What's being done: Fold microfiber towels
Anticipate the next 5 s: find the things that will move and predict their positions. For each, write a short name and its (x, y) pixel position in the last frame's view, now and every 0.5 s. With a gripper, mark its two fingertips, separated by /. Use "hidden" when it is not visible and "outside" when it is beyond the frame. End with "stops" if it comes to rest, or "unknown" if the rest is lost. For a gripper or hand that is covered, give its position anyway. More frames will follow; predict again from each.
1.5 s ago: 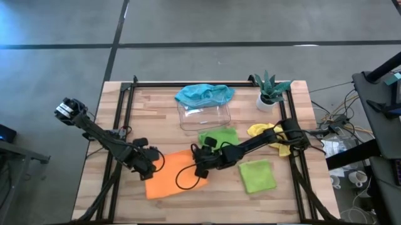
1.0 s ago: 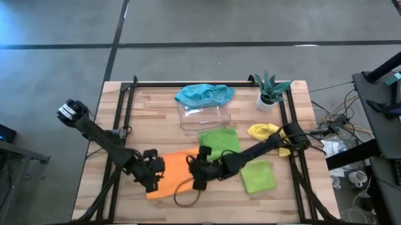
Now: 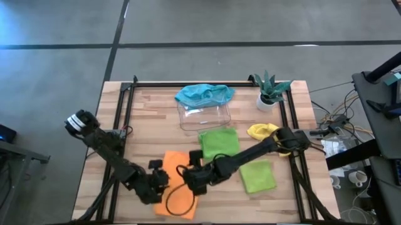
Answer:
orange microfiber towel: (179, 184) (176, 185) (174, 186) (172, 186) (173, 186) (174, 186) (174, 186) (175, 176) (174, 169) (171, 171) (171, 174)
robot's left gripper: (170, 178)/(170, 185) (161, 184)/(161, 190) (150, 172)/(152, 178) (147, 157)/(150, 164) (154, 164)/(156, 170) (156, 168)/(156, 169) (160, 167)/(160, 168) (158, 162)/(158, 162) (154, 146)/(154, 146) (159, 167)/(159, 167) (161, 177)/(161, 178)
robot's right gripper: (188, 174)/(187, 165) (189, 179)/(189, 170) (181, 166)/(181, 158) (181, 171)/(181, 162) (179, 162)/(180, 154) (174, 157)/(174, 149) (176, 159)/(175, 152) (176, 152)/(176, 151) (170, 134)/(170, 134) (179, 161)/(179, 161) (183, 169)/(183, 169)

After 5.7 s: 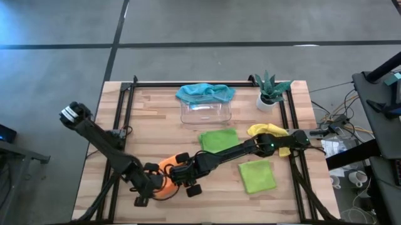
orange microfiber towel: (170, 176) (169, 177) (170, 176) (172, 177) (172, 179) (172, 179) (172, 179) (173, 178) (183, 170) (198, 153) (210, 142)
robot's left gripper: (156, 189)/(155, 196) (160, 171)/(160, 177) (158, 171)/(158, 177) (163, 182)/(163, 189) (163, 204)/(161, 210) (166, 179)/(165, 186) (163, 176)/(162, 183) (163, 175)/(163, 182) stops
robot's right gripper: (184, 181)/(182, 175) (176, 177)/(175, 171) (185, 194)/(184, 189) (183, 174)/(183, 168) (188, 176)/(188, 170) (184, 170)/(188, 164) (183, 169)/(189, 163) (185, 169)/(189, 165) (189, 165)/(189, 165) (202, 141)/(202, 141) (209, 134)/(209, 134)

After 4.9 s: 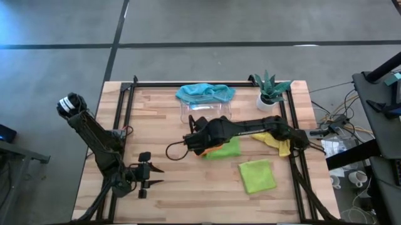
orange microfiber towel: (209, 141) (215, 142) (221, 143) (224, 144) (223, 144) (225, 144) (226, 144) (226, 144) (224, 144) (220, 144) (218, 144)
robot's right gripper: (209, 133)/(209, 133) (215, 139)/(215, 139) (230, 136)/(230, 136) (231, 139)/(231, 139) (230, 139)/(233, 136) (205, 151)/(212, 146) (208, 150)/(213, 146) (208, 152)/(211, 149) (208, 149)/(209, 149) (203, 147)/(203, 147) (200, 147)/(202, 145)

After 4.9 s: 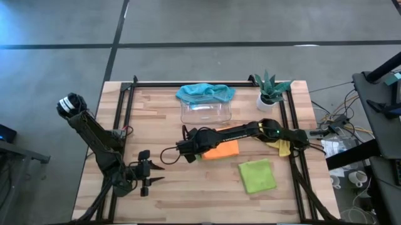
orange microfiber towel: (218, 144) (219, 144) (219, 144) (219, 144) (219, 144) (219, 144) (219, 144) (219, 144) (218, 143) (213, 143) (207, 142)
green microfiber towel: (216, 144) (216, 144) (216, 144) (216, 144) (216, 144) (216, 144) (216, 144) (216, 144) (215, 144) (211, 144) (207, 144)
robot's right gripper: (200, 146)/(202, 145) (197, 153)/(202, 149) (184, 154)/(189, 149) (186, 152)/(191, 147) (182, 163)/(187, 157) (194, 148)/(200, 144) (196, 151)/(203, 146) (201, 149)/(205, 147) (203, 147)/(203, 146) (203, 144)/(203, 144) (195, 141)/(195, 141)

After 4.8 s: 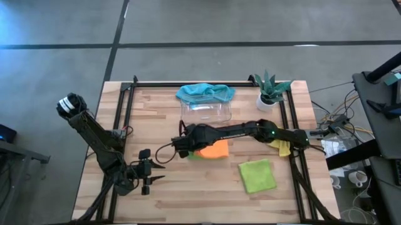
orange microfiber towel: (209, 142) (205, 142) (204, 143) (203, 144) stops
robot's right gripper: (196, 143)/(196, 143) (194, 141)/(195, 141) (187, 142)/(190, 140) (214, 148)/(220, 145) (217, 147)/(223, 145) (218, 149)/(224, 148) (217, 148)/(219, 147) (217, 148)/(218, 147) (208, 149)/(213, 148) (209, 149)/(213, 148) (208, 145)/(209, 145)

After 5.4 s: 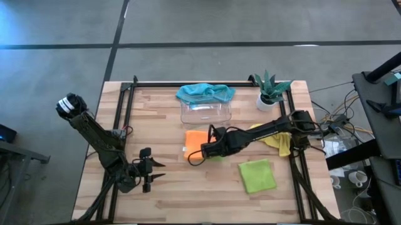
robot's left gripper: (165, 166)/(165, 173) (165, 166)/(165, 173) (168, 165)/(168, 171) (190, 161)/(192, 167) (189, 153)/(191, 161) (189, 156)/(190, 159) (189, 152)/(189, 152) (188, 151)/(188, 152) (190, 142)/(190, 148) (192, 138)/(193, 144) (191, 134)/(191, 139)
robot's right gripper: (217, 146)/(217, 146) (218, 150)/(220, 149) (214, 151)/(220, 148) (214, 148)/(219, 142) (219, 152)/(223, 147) (219, 152)/(222, 147) (215, 157)/(218, 152) (213, 157)/(215, 153) (217, 160)/(220, 156) stops

